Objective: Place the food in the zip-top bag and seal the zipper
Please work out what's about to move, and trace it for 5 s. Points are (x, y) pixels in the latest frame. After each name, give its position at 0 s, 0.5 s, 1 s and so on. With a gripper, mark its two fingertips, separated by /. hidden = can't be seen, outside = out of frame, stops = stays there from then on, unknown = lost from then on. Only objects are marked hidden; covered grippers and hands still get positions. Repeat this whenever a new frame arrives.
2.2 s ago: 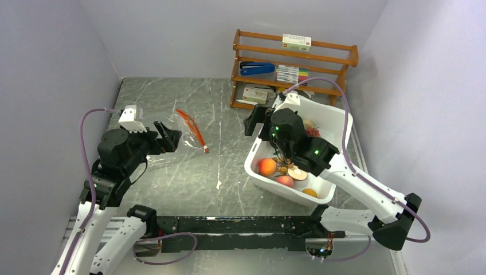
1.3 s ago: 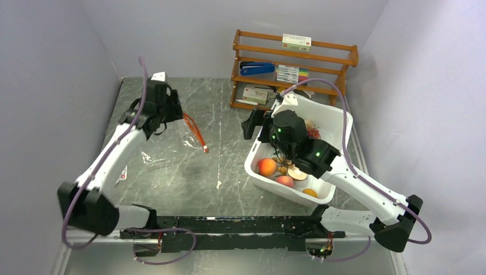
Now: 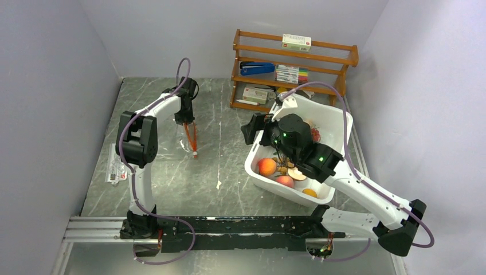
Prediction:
clear zip-top bag with orange zipper: (169, 141) (174, 137) (185, 134) (193, 136) (194, 137) (193, 138) (200, 136) (212, 131) (214, 128) (213, 125) (213, 123)
robot's left gripper: (184, 124)/(187, 124) (192, 129)/(193, 129) (201, 126)/(203, 126) (208, 127)/(209, 128) (209, 129)/(210, 129) (206, 131)/(208, 131) (207, 130)/(209, 131) (199, 123)/(206, 124) (207, 119)/(219, 123) (204, 117)/(207, 117) (199, 110)/(200, 110)
robot's right gripper: (242, 127)/(265, 124) (243, 130)/(264, 128) (230, 126)/(241, 127) (213, 119)/(223, 120) (213, 113)/(223, 112) (211, 122)/(224, 120) (221, 120)/(225, 120) (229, 111)/(230, 111) (226, 109)/(226, 109) (227, 109)/(228, 109) (227, 119)/(235, 120)

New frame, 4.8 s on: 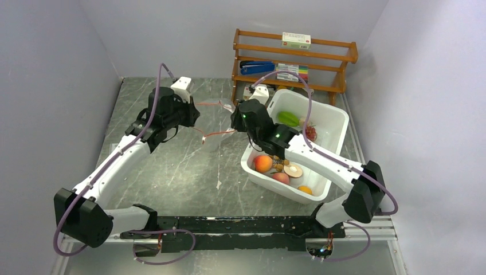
clear zip-top bag with orange zipper: (213, 123) (213, 124) (207, 126) (204, 129) (198, 125) (194, 122) (194, 131) (194, 135) stops
robot's left gripper: (198, 113)/(200, 113) (195, 111)/(197, 111) (190, 112)/(191, 113) (190, 117)/(191, 117) (188, 115)/(190, 115) (183, 106)/(185, 106) (190, 124)/(192, 125) stops
robot's right gripper: (233, 116)/(239, 116) (229, 123)/(230, 123) (215, 129)/(227, 129) (212, 128)/(229, 126) (210, 118)/(229, 116) (254, 114)/(278, 114) (285, 124)/(297, 127) (287, 139)/(297, 142) (285, 140)/(299, 144) (285, 144)/(297, 146) (288, 143)/(299, 145)

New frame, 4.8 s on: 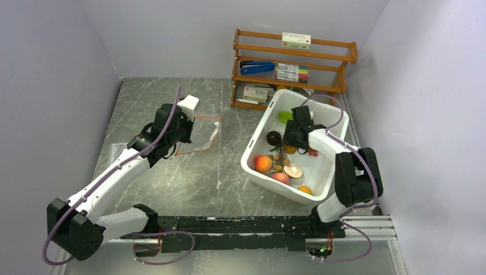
brownish-orange round fruit: (290, 147) (293, 143) (278, 127) (233, 126) (214, 131) (207, 138) (202, 142) (194, 142) (188, 142) stops
robot's right gripper: (286, 143)/(297, 146) (290, 139)/(301, 142) (276, 124)/(288, 126) (231, 125)/(240, 123) (205, 133)/(214, 131) (205, 130)/(216, 130) (205, 132)/(218, 132) (209, 131)/(223, 129) (252, 119)/(269, 117) (275, 128)/(292, 130) (270, 134)/(286, 136)

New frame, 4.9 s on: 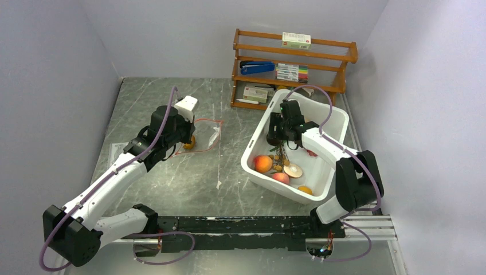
dark purple mangosteen: (273, 138) (274, 137) (274, 136) (276, 133) (277, 132) (278, 130) (280, 128) (287, 119) (250, 116) (220, 122) (210, 135)
robot's right gripper: (270, 134)/(286, 135) (270, 136)/(284, 137) (269, 137)/(284, 138) (274, 135)/(283, 135) (271, 128)/(287, 128) (273, 130)/(286, 130) (277, 128)/(290, 129) (284, 118)/(297, 120) (250, 114)/(264, 113) (214, 123)/(224, 122) (208, 136)/(218, 135)

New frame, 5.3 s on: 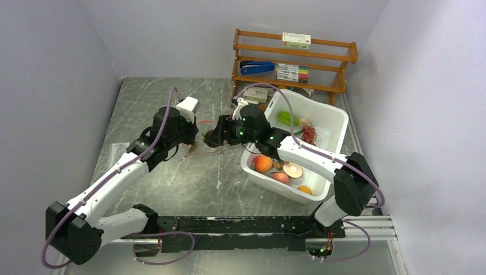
dark purple mangosteen: (211, 138) (191, 138) (192, 134) (193, 133) (194, 133) (194, 133) (194, 133) (194, 133) (194, 134) (190, 138) (189, 140)
bunch of red grapes: (309, 141) (309, 141) hidden (309, 141) (309, 142) (309, 142) (309, 143) (308, 143) (308, 144) (308, 137) (304, 131)
robot's right gripper: (208, 139)/(220, 137) (208, 138)/(221, 134) (243, 116)/(256, 114) (284, 118)/(297, 118) (301, 132)/(312, 132) (304, 136)/(317, 137) (302, 138)/(316, 141) (303, 140)/(312, 142) (305, 140)/(312, 143) (305, 131)/(312, 134) (301, 121)/(308, 123)

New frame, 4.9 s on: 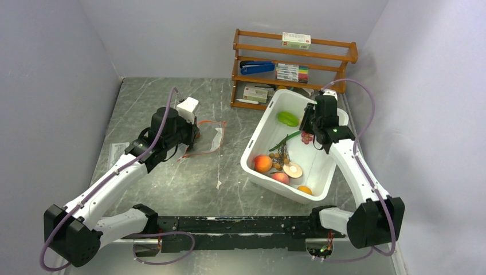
clear zip-top bag with orange zipper: (197, 139) (197, 139) (197, 139) (198, 140) (199, 144) (199, 145) (201, 145) (202, 143) (203, 142) (206, 140) (207, 140)
brownish-orange round fruit: (194, 135) (194, 135) (194, 135) (195, 135) (196, 136) (194, 134) (196, 134) (199, 133) (204, 132) (203, 132) (203, 137)
bunch of red grapes: (308, 131) (275, 130) (243, 129) (220, 145) (213, 158) (206, 158) (210, 156) (210, 153) (204, 151) stops
robot's right gripper: (302, 123)/(310, 125) (270, 114)/(278, 113) (237, 124)/(243, 122) (213, 147)/(219, 145) (206, 149)/(215, 149) (205, 144)/(214, 145) (215, 148)/(227, 147) (219, 146)/(221, 145) (215, 133)/(215, 133) (224, 129)/(227, 129) (228, 127)/(244, 126)

